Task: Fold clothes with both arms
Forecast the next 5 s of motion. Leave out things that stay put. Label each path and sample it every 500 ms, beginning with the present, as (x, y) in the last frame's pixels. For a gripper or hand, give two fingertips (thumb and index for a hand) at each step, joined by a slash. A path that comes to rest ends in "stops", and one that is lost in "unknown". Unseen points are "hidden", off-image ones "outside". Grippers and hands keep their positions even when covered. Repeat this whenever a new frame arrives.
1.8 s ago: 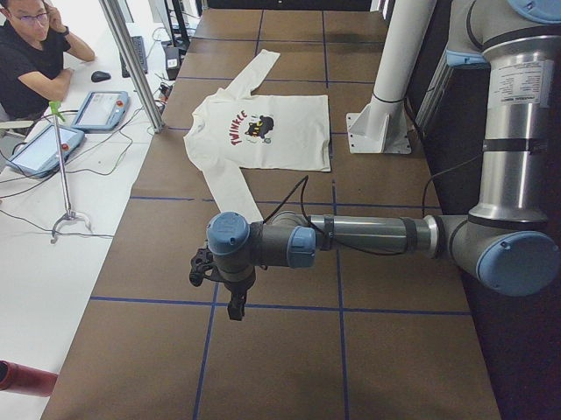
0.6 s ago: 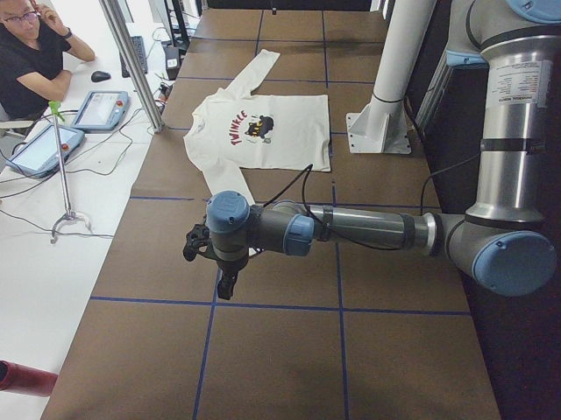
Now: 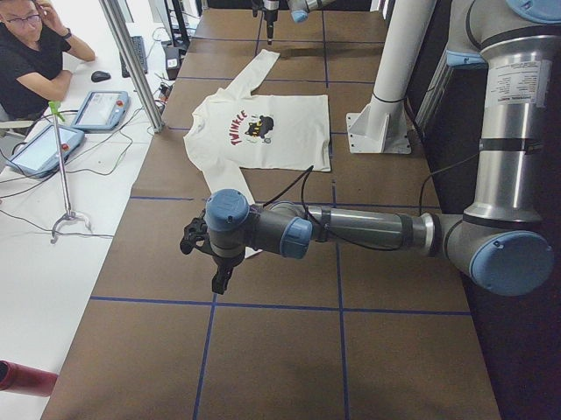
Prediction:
robot's right gripper: (269, 45)/(269, 38) (270, 52)/(270, 45) (272, 55)/(272, 48) (273, 56)/(273, 51) (271, 55)/(271, 54) (266, 51)/(266, 51) (250, 55)/(250, 54) (227, 59)/(227, 59) (237, 74)/(237, 74) (245, 102)/(245, 101) (258, 139)/(258, 137)

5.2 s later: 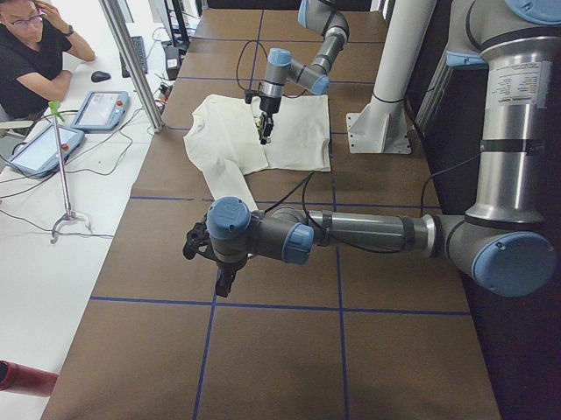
robot's left gripper: (227, 289)/(239, 260) (223, 284)/(234, 254) (226, 265)/(231, 237) (246, 245)/(243, 221) (256, 253)/(252, 230) (260, 261)/(256, 239) (262, 259)/(258, 238) (261, 256)/(259, 241) (260, 252)/(259, 243) (259, 243)/(259, 242) (257, 220)/(257, 220)
robot's right gripper: (263, 145)/(261, 141) (263, 143)/(262, 134) (249, 108)/(251, 98) (245, 70)/(246, 59) (247, 49)/(246, 39) (250, 44)/(249, 36) stops

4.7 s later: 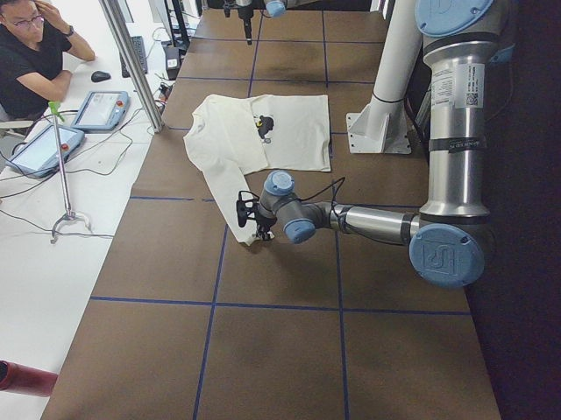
cream long-sleeved printed shirt: (252, 144) (253, 141) (254, 137) (255, 134) stops
human hand on the right: (40, 13)/(32, 3) (41, 15)/(35, 4) (42, 17)/(37, 6) (44, 18)/(39, 7) (45, 19)/(40, 8) (45, 20)/(40, 9) (42, 21)/(38, 11) (47, 32)/(45, 24) (56, 50)/(58, 45) (66, 67)/(72, 65) (65, 74)/(72, 73)
robot's left gripper: (259, 235)/(259, 235) (250, 198)/(250, 198) (234, 137)/(234, 136) (234, 72)/(234, 71) (245, 67)/(245, 66) (246, 78)/(246, 78) (260, 91)/(259, 84) (264, 97)/(263, 80) (262, 110)/(262, 93) (265, 131)/(269, 114) (269, 141)/(275, 124)
robot's right gripper: (250, 44)/(250, 36) (254, 42)/(254, 33) (263, 37)/(262, 29) (264, 37)/(264, 29) (264, 37)/(264, 29) (264, 38)/(264, 30) (262, 39)/(263, 31) (261, 40)/(261, 32) (265, 55)/(266, 48) (291, 78)/(293, 71) (317, 96)/(319, 88)

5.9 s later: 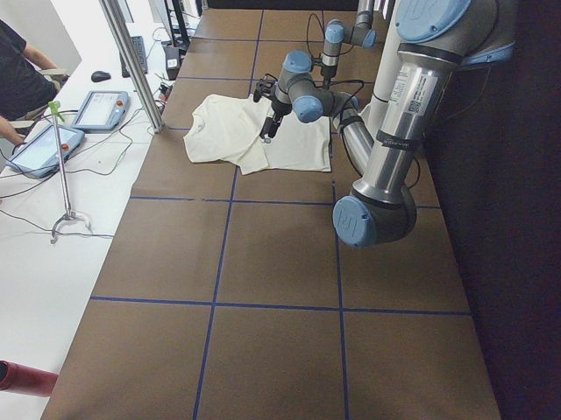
cream long-sleeved printed shirt: (258, 132) (258, 132) (258, 132) (259, 131) (259, 131) (259, 131) (259, 131) (259, 131) (259, 131) (263, 131) (270, 130)
robot's left gripper: (270, 137)/(277, 120) (270, 137)/(277, 120) (279, 150)/(280, 132) (312, 166)/(307, 149) (330, 172)/(324, 159) (333, 173)/(329, 164) (332, 174)/(327, 165) (331, 174)/(327, 166) (329, 171)/(327, 168) (328, 164)/(328, 164) (342, 155)/(342, 155)
robot's right gripper: (324, 100)/(325, 94) (324, 98)/(324, 98) (324, 94)/(324, 94) (325, 91)/(325, 91) (325, 91)/(325, 91) (325, 91)/(326, 91) (326, 91)/(326, 91) (326, 91)/(326, 91) (326, 91)/(326, 91) (325, 90)/(325, 90) (329, 82)/(329, 82)

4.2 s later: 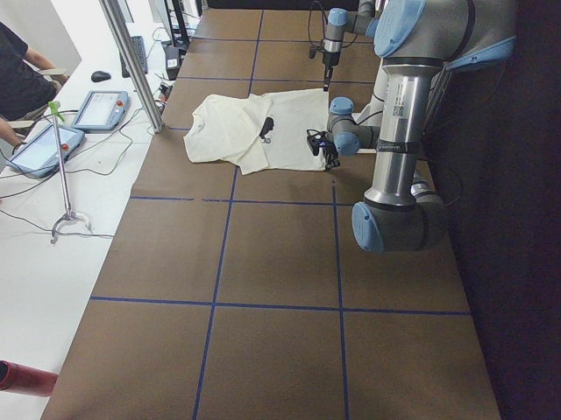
cream long-sleeved printed shirt: (259, 131) (265, 130) (275, 129) (290, 127) (291, 127) (283, 128) (276, 128) (271, 129) (268, 130) stops
robot's left gripper: (328, 169)/(328, 168) (332, 160)/(332, 160) (347, 154)/(347, 154) (360, 150)/(359, 150) (367, 142)/(367, 142) (344, 138)/(344, 137) (298, 134)/(298, 134) (271, 143)/(271, 142) (247, 153)/(247, 153) (237, 166)/(237, 166) (235, 163)/(235, 162)
robot's right gripper: (325, 91)/(325, 91) (325, 88)/(325, 88) (334, 77)/(334, 77) (349, 66)/(349, 66) (350, 67)/(350, 67) (327, 70)/(327, 70) (290, 69)/(290, 69) (260, 71)/(260, 71) (243, 81)/(243, 81) stops

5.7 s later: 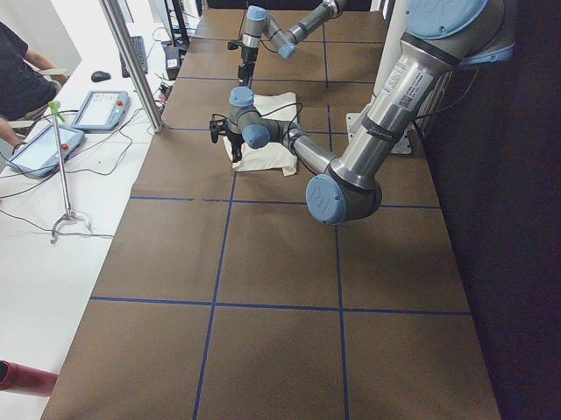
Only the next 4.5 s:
cream long-sleeved printed shirt: (264, 132) (264, 132) (264, 132) (265, 132) (269, 129) (282, 123) (294, 117) (300, 115) stops
robot's left gripper: (235, 162)/(234, 154) (239, 158)/(237, 140) (243, 148)/(241, 130) (244, 150)/(241, 132) (244, 149)/(242, 132) (244, 147)/(242, 129) (253, 143)/(250, 125) (293, 145)/(286, 129) (310, 150)/(301, 137) (309, 154)/(303, 145)
robot's right gripper: (242, 87)/(246, 85) (268, 87)/(273, 84) (288, 94)/(291, 90) (290, 97)/(292, 95) (301, 93)/(301, 93) (337, 89)/(337, 89) (342, 89)/(342, 86) (312, 76)/(313, 75) (304, 73)/(305, 72) (303, 73)/(305, 72)

